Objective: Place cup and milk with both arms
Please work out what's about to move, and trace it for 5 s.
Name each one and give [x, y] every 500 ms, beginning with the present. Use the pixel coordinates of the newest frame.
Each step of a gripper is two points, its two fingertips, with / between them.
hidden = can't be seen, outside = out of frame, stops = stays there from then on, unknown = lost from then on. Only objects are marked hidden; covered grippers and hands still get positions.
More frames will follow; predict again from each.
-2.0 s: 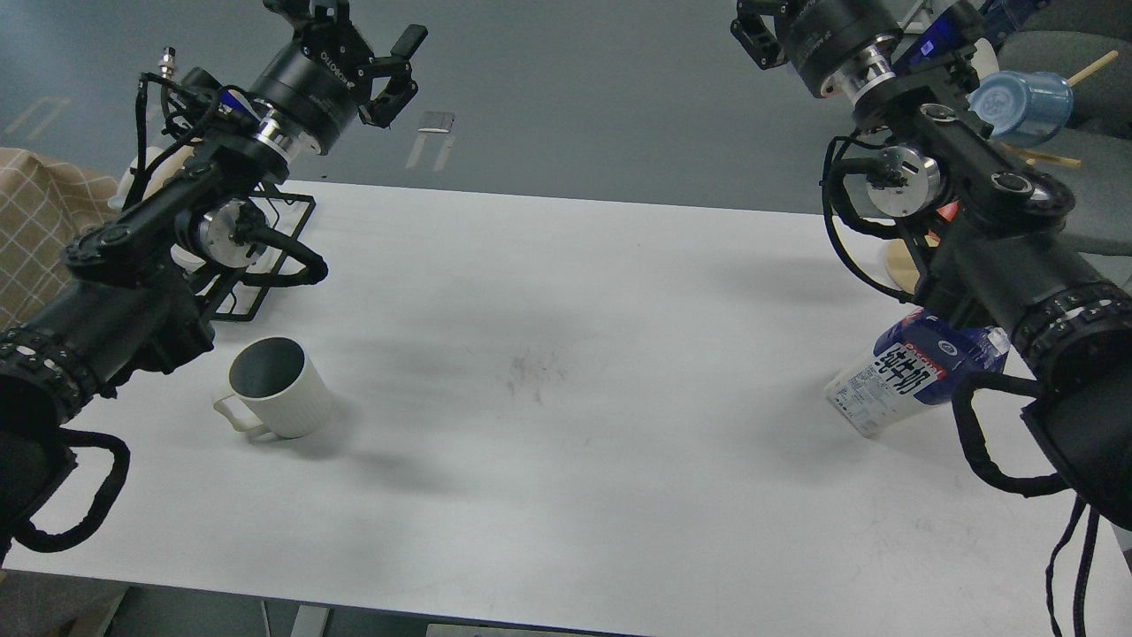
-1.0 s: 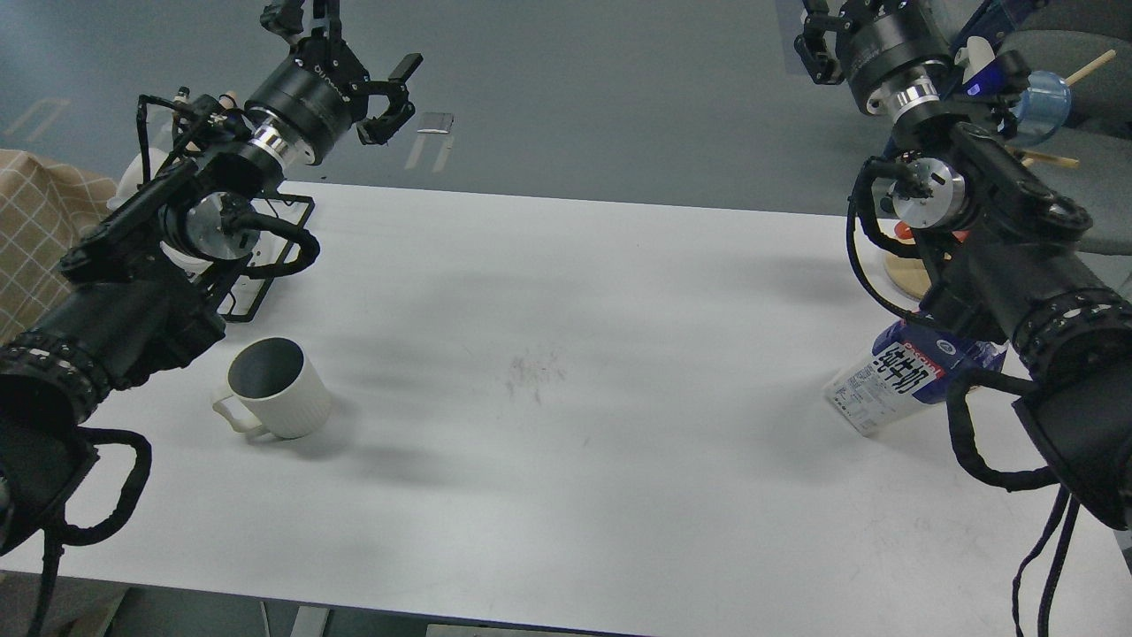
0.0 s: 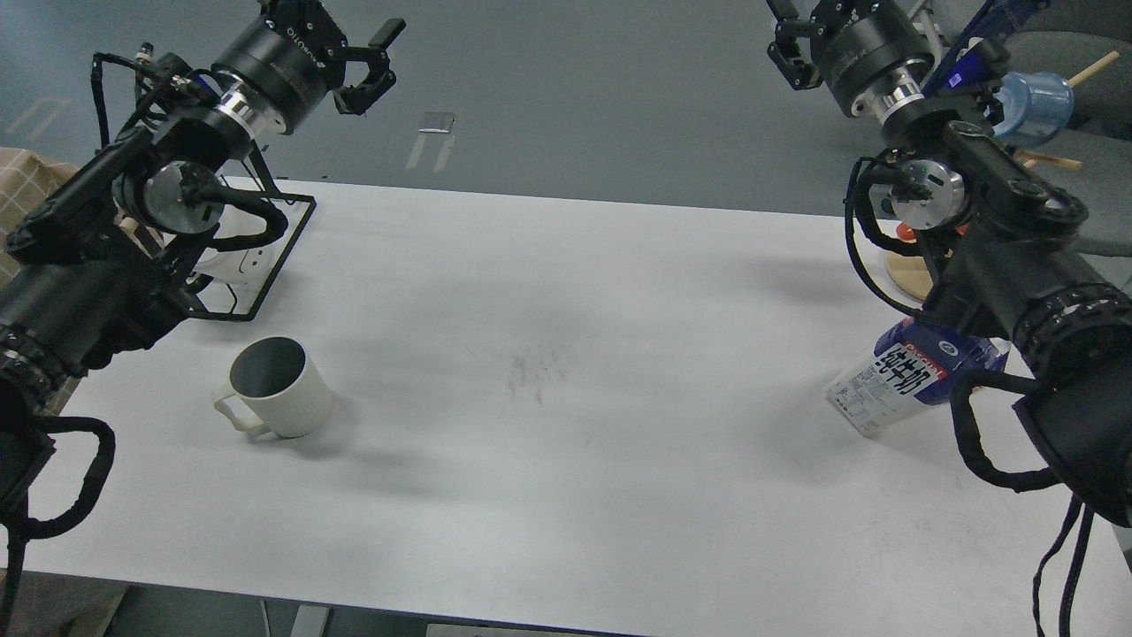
white mug with dark interior: [278, 387] [278, 387] [278, 387] [278, 387] [278, 387] [278, 387] [278, 387] [278, 387] [279, 387] [298, 382] [384, 342]
robot's left gripper: outside/[402, 19] outside outside/[409, 0] outside/[410, 37] [335, 97]/[318, 155] [283, 270]/[236, 274] [271, 352]/[216, 336] [279, 368]/[227, 349] [264, 373]/[264, 373] [271, 356]/[271, 356] [366, 307]/[366, 307]
robot's right gripper: outside outside outside outside outside/[770, 57] outside/[755, 72] outside/[751, 69] outside/[752, 65] outside/[751, 63] outside/[751, 63] outside/[753, 14]

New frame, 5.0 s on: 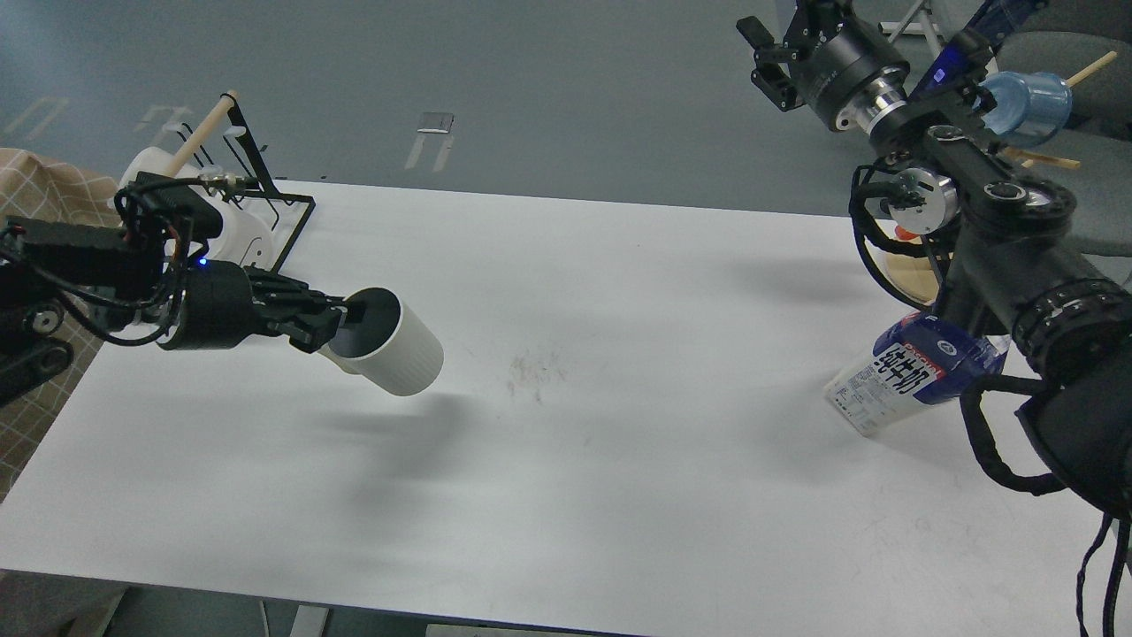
white mug with dark interior: [386, 341] [513, 344] [543, 361] [550, 367] stops
robot's left gripper: [368, 305]/[368, 305] [509, 312]/[509, 312] [539, 328]/[539, 328] [545, 333]/[545, 333] [556, 361]/[528, 312] [577, 267]/[537, 222] outside/[464, 28] outside outside outside outside/[408, 5]
robot's right gripper: outside/[753, 11] outside outside outside outside outside outside [1009, 110]/[1063, 107] [1009, 357]/[1075, 309] [964, 386]/[1023, 337] [929, 370]/[942, 359]

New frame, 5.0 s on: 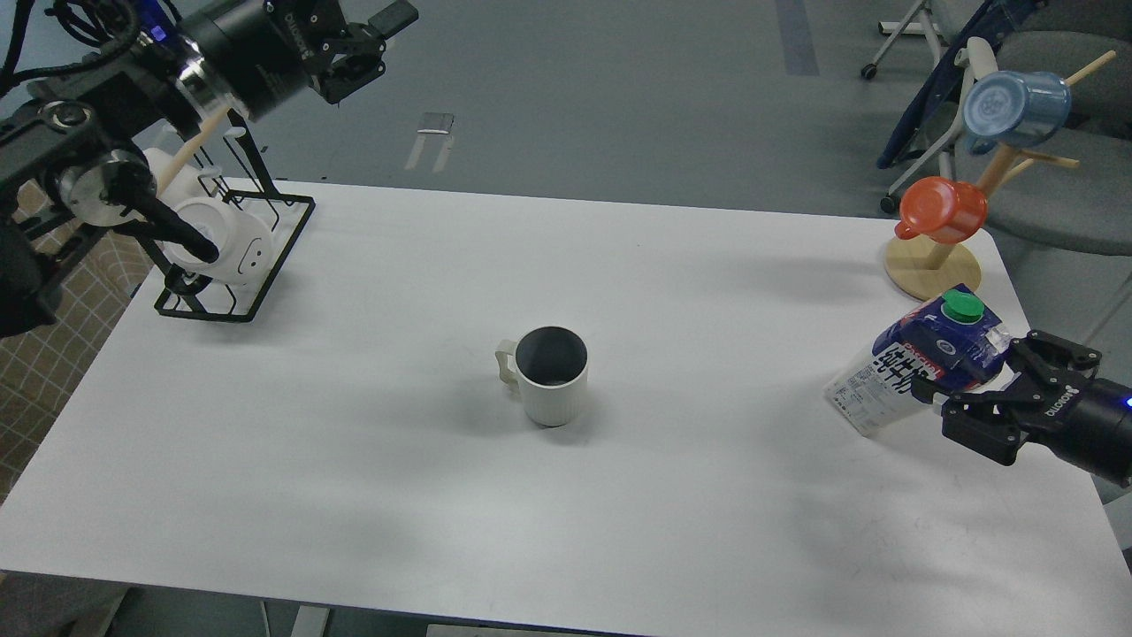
blue and white milk carton: [916, 364] [899, 336] [784, 269] [669, 285] [632, 306] [645, 306] [637, 317] [651, 322] stops
robot's left gripper: outside/[408, 5] outside/[408, 11] outside/[412, 16] outside/[412, 21] outside/[410, 26] outside/[409, 25] outside/[407, 23] outside/[407, 27] outside/[407, 27] outside outside/[431, 29]
robot's right gripper: [929, 371]/[944, 358] [928, 326]/[928, 326] [816, 265]/[816, 265] [697, 277]/[697, 277] [652, 303]/[662, 289] [651, 323]/[683, 278] [656, 325]/[691, 277] [700, 340]/[735, 291] [788, 314]/[828, 268] outside outside

